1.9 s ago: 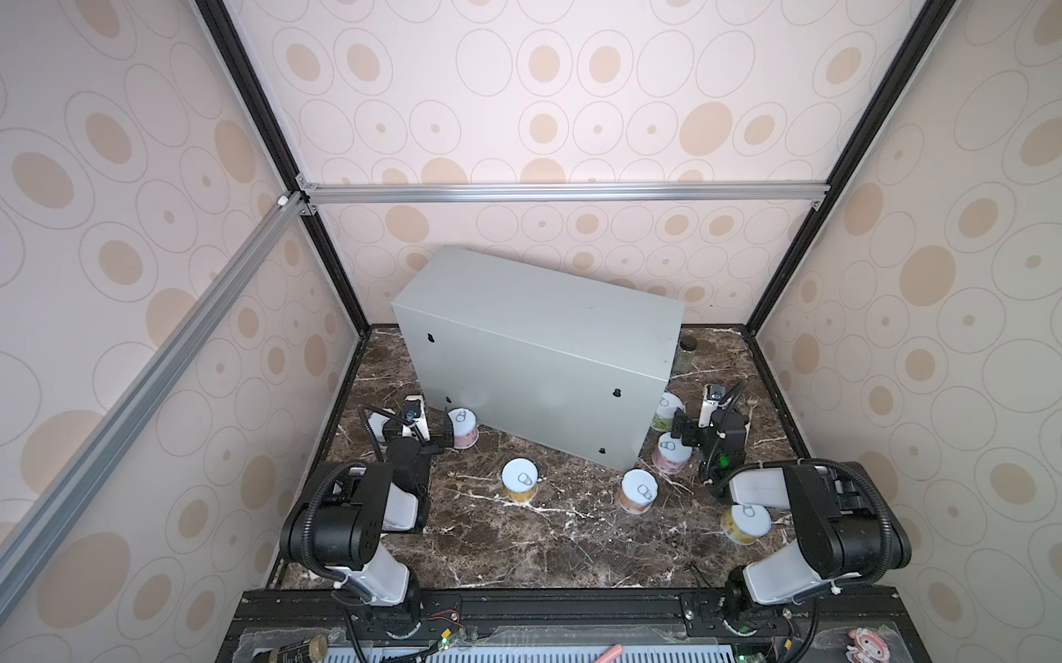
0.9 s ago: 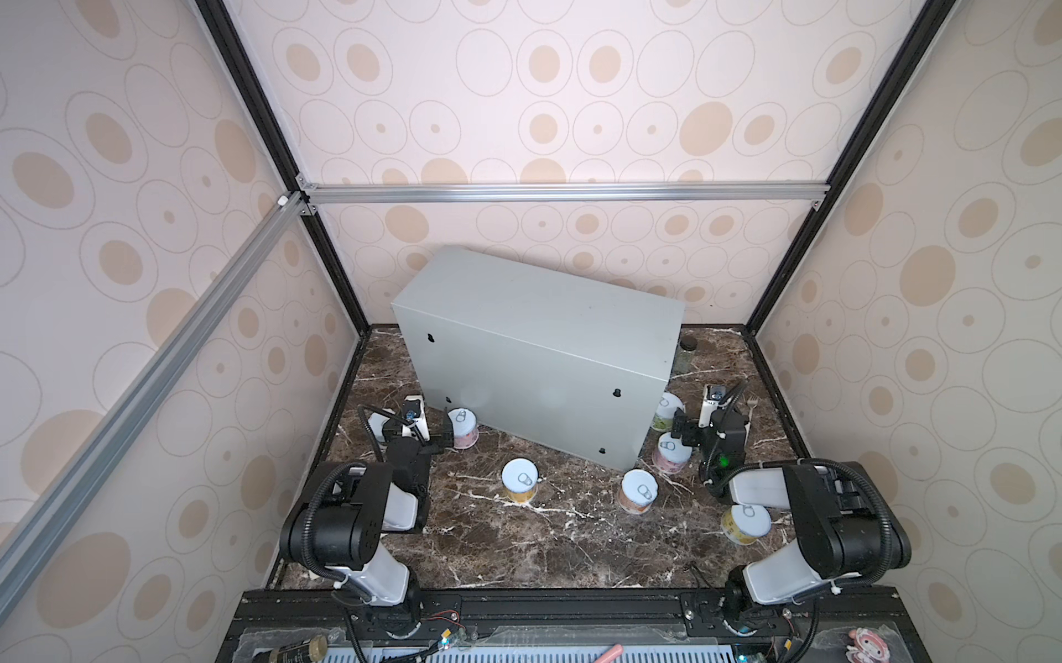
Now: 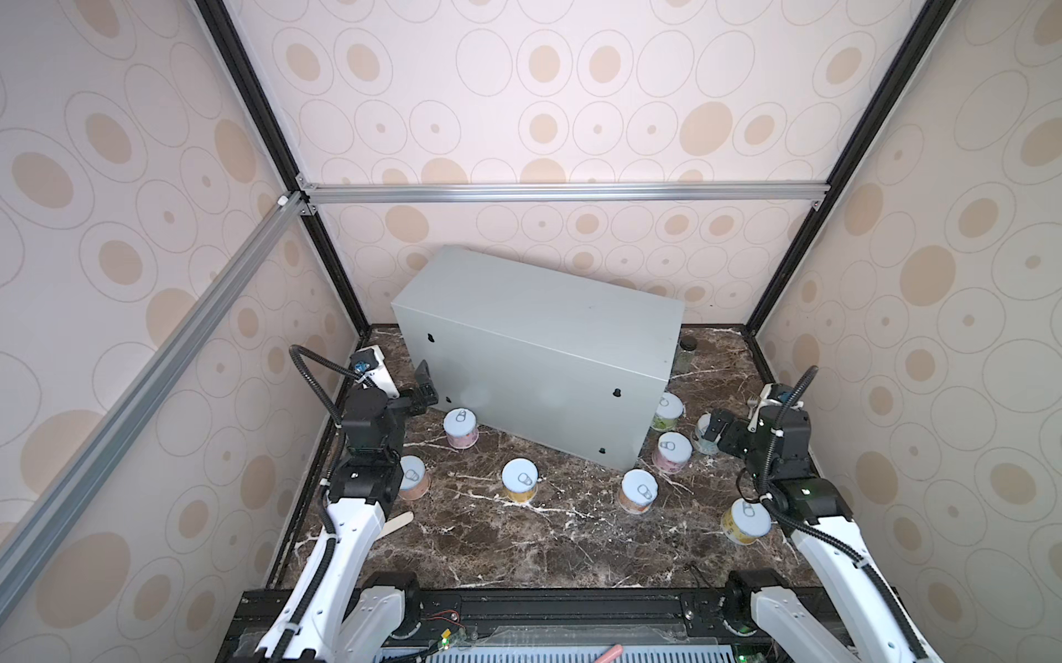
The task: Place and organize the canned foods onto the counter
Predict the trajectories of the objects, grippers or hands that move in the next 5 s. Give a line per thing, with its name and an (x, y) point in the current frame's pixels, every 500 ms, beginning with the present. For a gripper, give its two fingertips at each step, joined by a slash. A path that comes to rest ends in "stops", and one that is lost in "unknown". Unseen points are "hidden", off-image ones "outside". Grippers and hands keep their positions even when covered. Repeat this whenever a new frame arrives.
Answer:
pink labeled can: (672, 452) (672, 452) (672, 452) (672, 452) (672, 452) (672, 452) (672, 452) (674, 452) (685, 449) (696, 443) (706, 419)
robot's left gripper: (380, 375)/(424, 362) (426, 422)/(467, 411) (437, 435)/(476, 419) (436, 425)/(472, 407) (434, 437)/(469, 419) (430, 437)/(464, 419) (435, 440)/(469, 423) (437, 438)/(471, 421) (445, 431)/(479, 415) (444, 429)/(481, 414) (426, 378)/(471, 365)
robot's right gripper: (715, 412)/(759, 429) (691, 448)/(730, 463) (673, 450)/(711, 464) (664, 446)/(702, 458) (655, 445)/(692, 456) (651, 444)/(687, 454) (659, 445)/(688, 454) (663, 447)/(691, 456) (671, 443)/(701, 451) (684, 433)/(715, 440) (700, 408)/(733, 412)

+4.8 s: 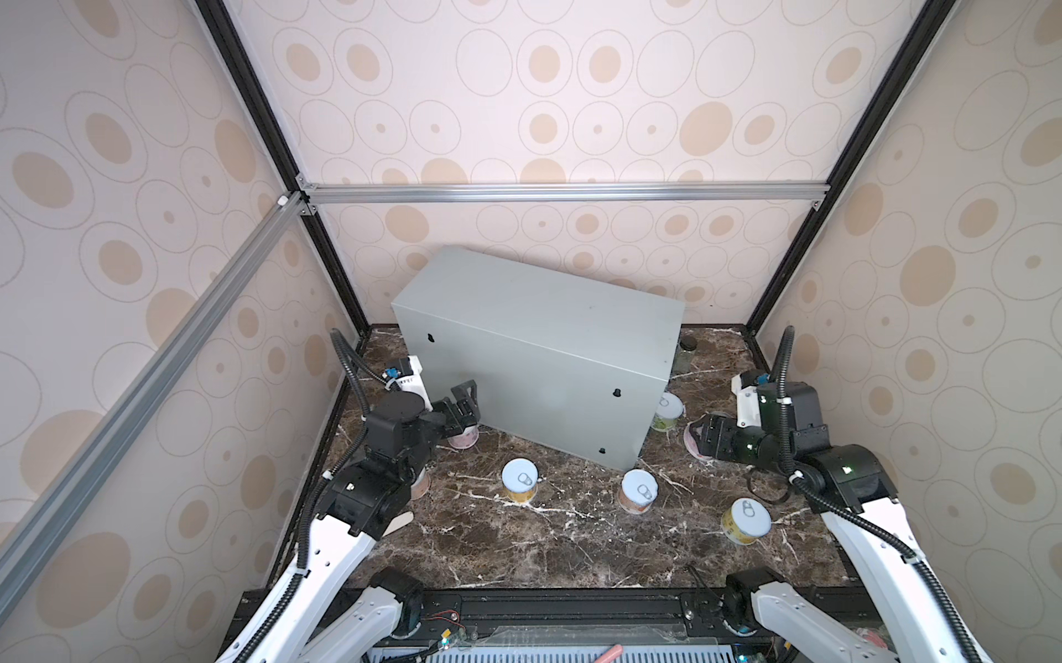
pink labeled can: (704, 438) (709, 391) (704, 341) (671, 323) (652, 312) (651, 313) (651, 310) (651, 304) (650, 297) stops
robot's left gripper: (433, 398)/(474, 383) (419, 367)/(468, 356) (415, 345)/(466, 338) (441, 354)/(488, 349) (448, 364)/(493, 361) (447, 373)/(492, 369) (448, 386)/(492, 383) (450, 392)/(493, 388) (456, 394)/(498, 391) (452, 402)/(494, 396) (444, 428)/(485, 417)
robot's right gripper: (693, 427)/(726, 432) (699, 380)/(732, 382) (691, 333)/(725, 332) (643, 311)/(676, 305) (630, 309)/(665, 302) (621, 308)/(663, 299) (634, 317)/(676, 310) (635, 305)/(667, 301) (630, 298)/(665, 294) (631, 311)/(677, 305) (674, 348)/(721, 345)

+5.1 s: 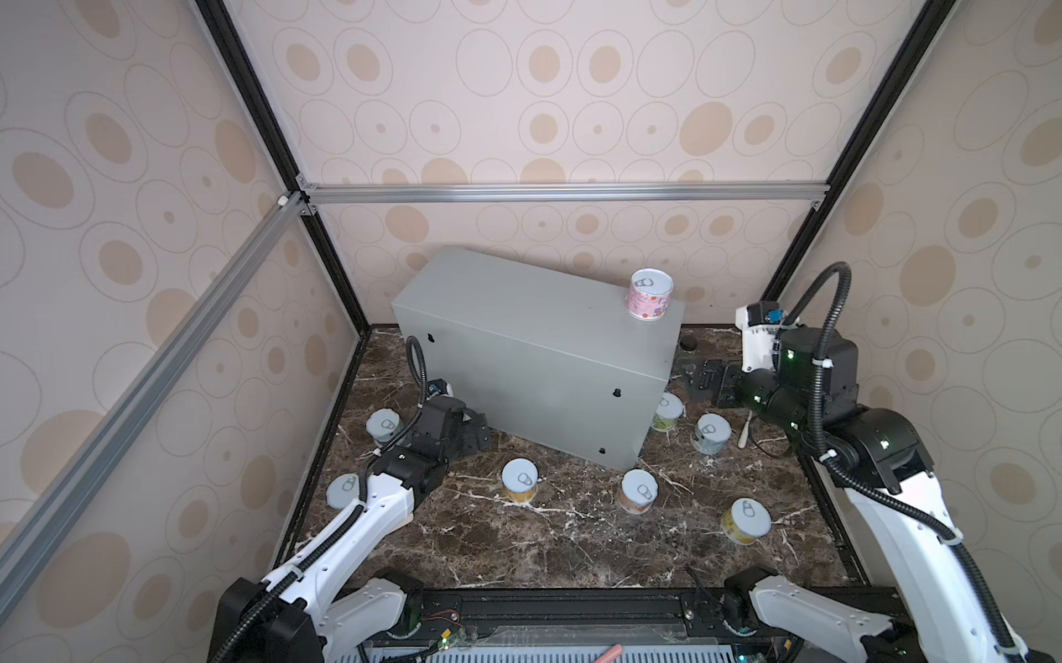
pink labeled can: hidden hidden hidden hidden hidden hidden hidden (452, 423) (463, 381) (474, 340) (501, 305)
robot's left gripper: (442, 432)/(483, 420) (442, 436)/(481, 423) (441, 443)/(478, 429) (441, 436)/(476, 422) (447, 430)/(473, 419) (447, 428)/(474, 416) (438, 429)/(467, 417) (438, 434)/(467, 422) (444, 389)/(475, 381) (453, 348)/(486, 344) (480, 295)/(515, 294)
robot's right gripper: (680, 362)/(728, 360) (714, 415)/(751, 436) (692, 427)/(720, 453) (688, 418)/(715, 442) (686, 419)/(713, 442) (683, 419)/(709, 440) (682, 428)/(709, 447) (683, 427)/(710, 445) (685, 414)/(714, 432) (691, 398)/(722, 415) (687, 394)/(720, 409)

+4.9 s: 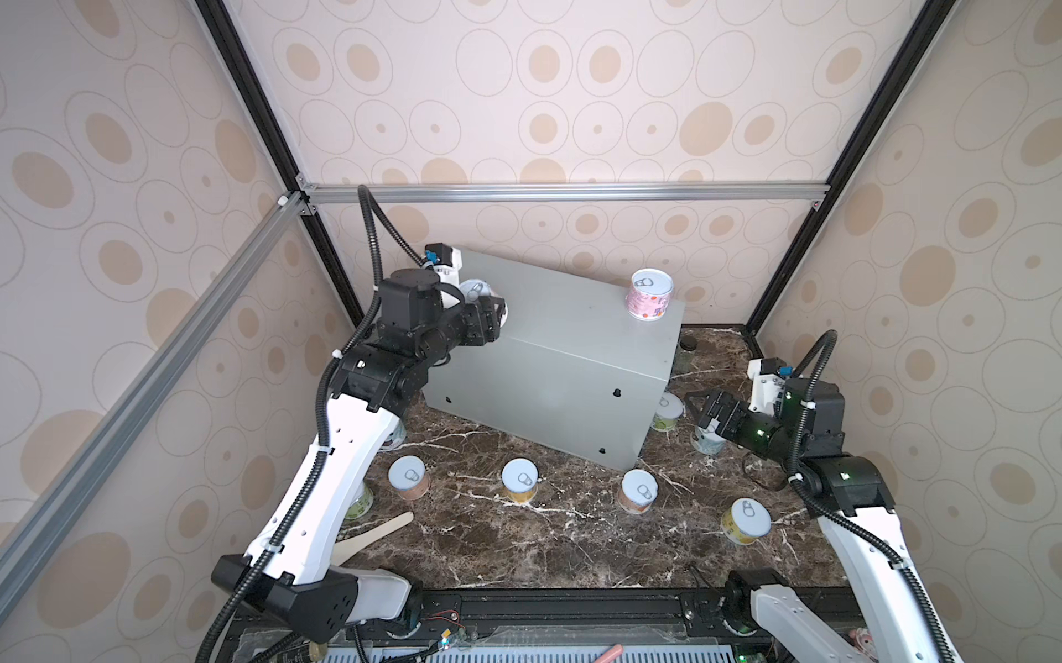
pink labeled can: (483, 307) (574, 300) (616, 322) (622, 328) (622, 328) (622, 328) (622, 328) (622, 328) (625, 327) (629, 325) (636, 323)
robot's left gripper: (468, 305)/(503, 303) (560, 281)/(597, 289) (598, 311)/(634, 324) (608, 315)/(644, 329) (610, 312)/(654, 329) (591, 295)/(642, 316) (550, 330)/(584, 343) (565, 325)/(587, 334) (596, 334)/(614, 346) (608, 331)/(624, 342) (615, 330)/(630, 341)
robot's right gripper: (687, 396)/(719, 411) (689, 388)/(722, 402) (688, 388)/(723, 401) (689, 390)/(724, 402) (691, 390)/(727, 401) (698, 388)/(736, 399) (705, 387)/(743, 398) (699, 381)/(737, 391) (693, 372)/(730, 381) stops

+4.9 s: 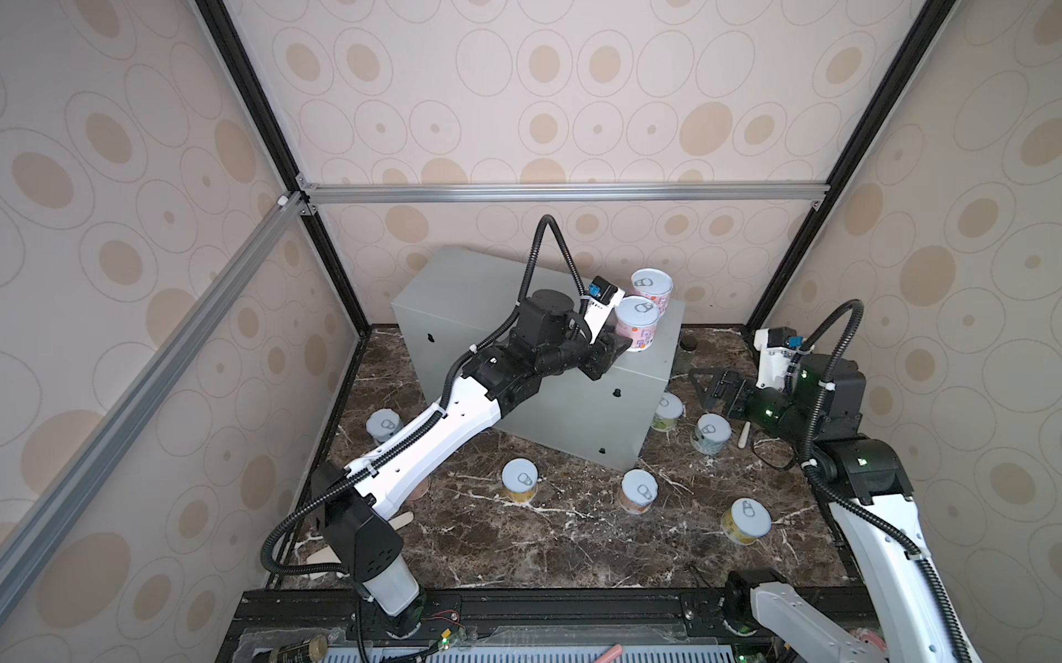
robot's left gripper: (614, 330)/(629, 340) (607, 325)/(630, 341) (567, 321)/(609, 347) (524, 364)/(567, 383) (488, 428)/(531, 435) (453, 456)/(496, 443) (409, 474)/(445, 442) (393, 500)/(424, 465) stops
robot's right gripper: (691, 372)/(729, 380) (694, 373)/(732, 381) (705, 384)/(744, 392) (704, 416)/(744, 424) (684, 455)/(719, 467) (666, 476)/(698, 490) (649, 487)/(682, 497) (654, 486)/(690, 498) (660, 478)/(698, 492) (656, 473)/(694, 487) (652, 462)/(689, 473)

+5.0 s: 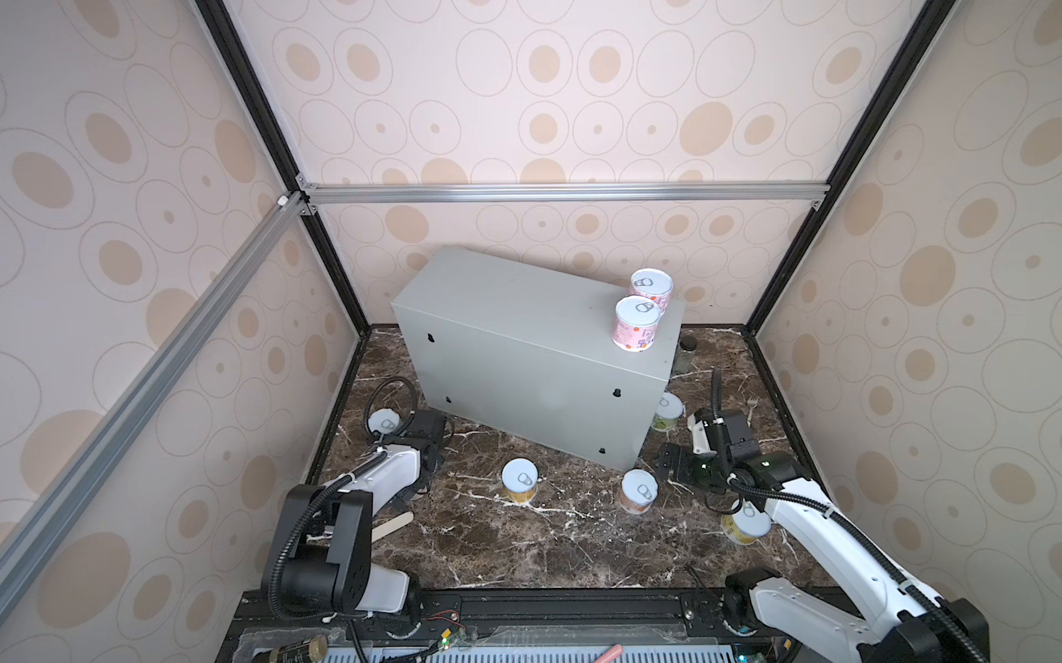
orange labeled can: hidden hidden hidden hidden hidden (405, 394) (409, 359) (421, 321) (453, 295) (502, 291) (539, 298)
robot's left gripper: (393, 497)/(420, 463) (395, 495)/(422, 464) (402, 490)/(424, 466) (408, 477)/(433, 454) (402, 441)/(432, 423) (389, 403)/(425, 390) (392, 363)/(429, 353) (408, 321)/(445, 315) (436, 293)/(473, 290) (491, 289)/(527, 291) (530, 299)/(565, 305)
robot's right gripper: (652, 462)/(689, 473) (651, 460)/(688, 470) (652, 458)/(689, 469) (657, 458)/(694, 467) (666, 459)/(704, 468) (676, 454)/(715, 463) (677, 450)/(716, 459) (684, 443)/(725, 452) (683, 441)/(726, 448) (683, 435)/(727, 441) (679, 434)/(722, 438)

